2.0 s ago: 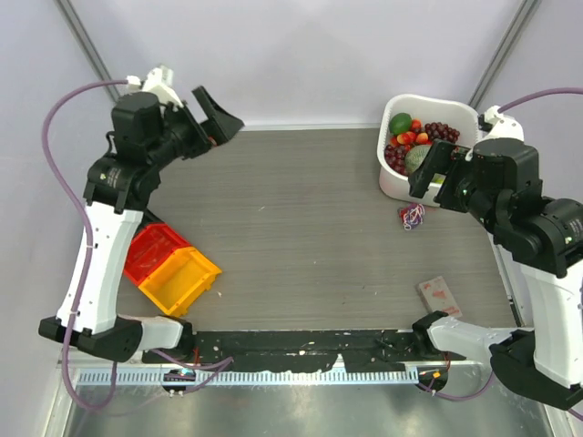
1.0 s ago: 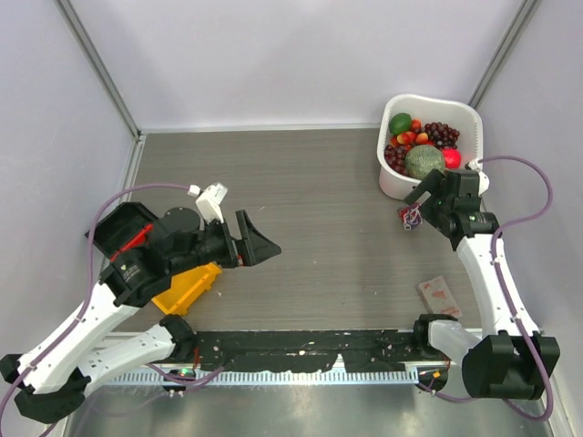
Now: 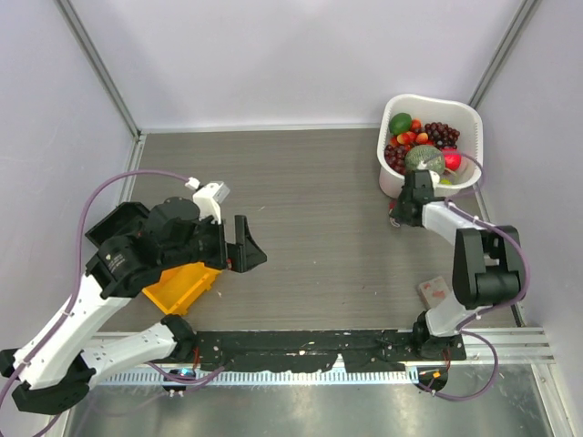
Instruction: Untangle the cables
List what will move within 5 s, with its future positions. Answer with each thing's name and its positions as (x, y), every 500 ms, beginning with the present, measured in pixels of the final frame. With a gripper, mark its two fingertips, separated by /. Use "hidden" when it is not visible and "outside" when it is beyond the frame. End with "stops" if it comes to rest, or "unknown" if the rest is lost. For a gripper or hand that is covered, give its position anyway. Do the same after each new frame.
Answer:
red and white cable tangle: (399, 214) (344, 232) (311, 253) (314, 253) (314, 254) (314, 254) (312, 254) (313, 253) (315, 244) (327, 239) (336, 270)
short purple cable: hidden hidden (313, 255) (315, 254) (315, 255) (315, 255) (314, 255) (313, 252) (300, 225) (274, 185) (266, 186)
long purple cable: (400, 217) (345, 235) (314, 256) (316, 255) (316, 256) (316, 257) (315, 257) (314, 256) (317, 247) (326, 240) (328, 263)
robot's left gripper: (236, 250)/(266, 256) (256, 250)/(286, 253) (280, 252)/(299, 254) (296, 249)/(310, 247) (310, 247)/(315, 245) (304, 247)/(315, 243) (309, 241)/(314, 239) (311, 243)/(311, 243) (302, 218)/(303, 218) (252, 145)/(253, 145) (283, 159)/(284, 159)
robot's right gripper: (396, 216)/(403, 219) (325, 241)/(325, 241) (318, 255)/(336, 257) (335, 228)/(344, 233) (325, 242)/(335, 248) (320, 249)/(330, 254) (317, 250)/(328, 255) (315, 252)/(327, 256) (323, 264)/(324, 264) (347, 252)/(354, 254) (316, 227)/(335, 226)

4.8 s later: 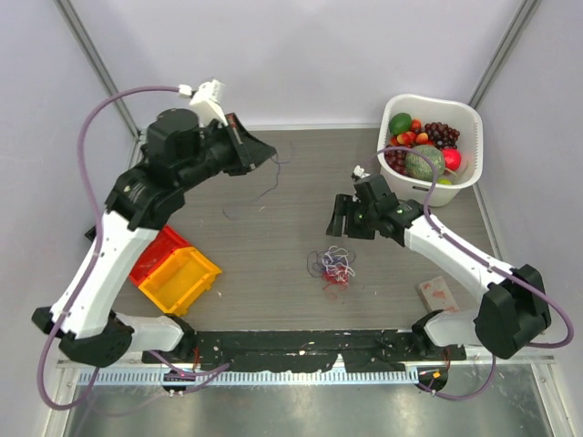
short purple cable: (266, 184) (265, 188) (237, 213) (201, 234) (189, 246) (191, 255) (190, 258) (187, 260) (180, 265) (177, 277) (178, 291)
robot's left gripper: (273, 148)/(274, 148) (270, 163)/(270, 163) (203, 170)/(204, 170) (175, 198)/(176, 197) (172, 214)/(172, 214) (171, 219)/(171, 219) (180, 238)/(180, 238) (168, 225)/(168, 225) (153, 223)/(153, 223) (176, 263)/(177, 263) (168, 289)/(169, 289)
robot's right gripper: (328, 232)/(347, 234) (314, 225)/(331, 226) (325, 237)/(343, 237) (323, 233)/(341, 230) (324, 235)/(343, 233) (326, 237)/(345, 235) (326, 238)/(345, 235) (326, 239)/(345, 237) (325, 240)/(344, 237) stops

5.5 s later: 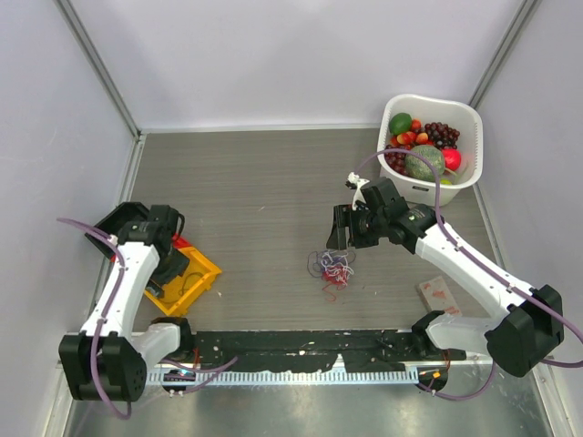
red and white cable tangle: (336, 270) (336, 270) (336, 270) (336, 270) (337, 269) (344, 265) (356, 255) (346, 253) (334, 259) (330, 261) (329, 262)
long purple cable: (328, 263) (328, 263) (328, 263) (328, 263) (329, 254) (323, 227) (279, 179) (253, 169) (232, 154) (248, 165) (246, 181)
robot's left gripper: (160, 295)/(178, 275) (173, 268)/(196, 241) (271, 249)/(289, 240) (305, 254)/(316, 253) (315, 258)/(315, 258) (316, 202)/(317, 202) (237, 138)/(237, 138) (187, 106)/(187, 106) (202, 85)/(202, 85) (224, 113)/(224, 113) (213, 120)/(213, 120)
robot's right gripper: (328, 245)/(347, 243) (331, 245)/(350, 243) (335, 256)/(350, 256) (333, 258)/(345, 258) (327, 264)/(343, 265) (354, 268)/(354, 268) (363, 258)/(364, 258) (360, 259)/(369, 261) (336, 243)/(354, 242) (317, 247)/(330, 245) (324, 255)/(341, 256)

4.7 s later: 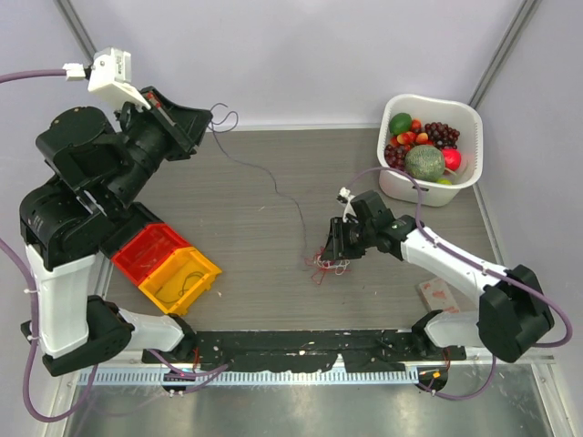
red and white cable tangle: (329, 262) (329, 262) (332, 260) (341, 256) stops
long purple cable: (262, 175) (231, 187) (258, 212) (269, 232) (274, 242) (272, 247) (271, 248) (271, 246) (269, 249) (250, 226) (205, 244)
robot's left gripper: (210, 111)/(210, 111) (226, 134)/(227, 134) (229, 153)/(229, 153) (260, 225)/(260, 225) (261, 236)/(273, 233) (251, 245)/(277, 238) (251, 262)/(275, 242) (259, 261)/(272, 246) (261, 256)/(261, 256) (238, 227)/(238, 227) (181, 237)/(182, 236)
robot's right gripper: (323, 257)/(332, 257) (318, 256)/(331, 257) (322, 259)/(332, 260) (342, 263)/(353, 265) stops

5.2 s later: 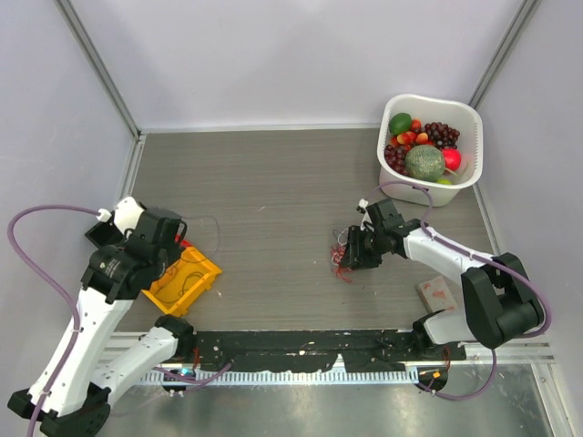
long purple cable: (191, 251) (187, 274) (183, 280) (179, 283) stops
robot's left gripper: (172, 247)/(172, 246) (173, 268)/(173, 268) (168, 275)/(168, 275) (170, 293)/(172, 289) (149, 272)/(169, 245) (156, 253)/(178, 233) (168, 245)/(190, 234) (175, 244)/(187, 239) (170, 245)/(192, 239) (179, 245)/(185, 243) (180, 235)/(181, 235)

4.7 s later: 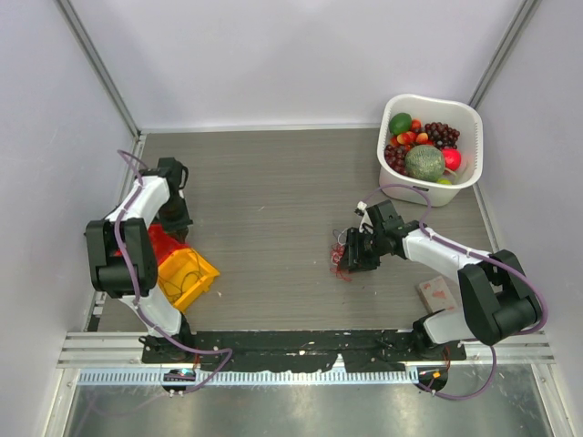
short purple cable: (179, 289) (179, 289) (180, 289) (187, 289) stops
long purple cable: (177, 280) (177, 280) (177, 280) (185, 280) (189, 280) (189, 280) (189, 280) (189, 280) (190, 280) (187, 284) (184, 287)
yellow bin: (179, 282) (179, 282) (180, 282) (187, 283) stops
robot's left gripper: (181, 242)/(182, 241) (172, 235)/(184, 232) (149, 263)/(176, 243) (174, 257)/(182, 249) (178, 250)/(178, 250) (167, 249)/(180, 236) (178, 255)/(195, 236) (189, 243)/(192, 239) (190, 236)/(190, 236) (187, 267)/(187, 266) (175, 276)/(175, 276)

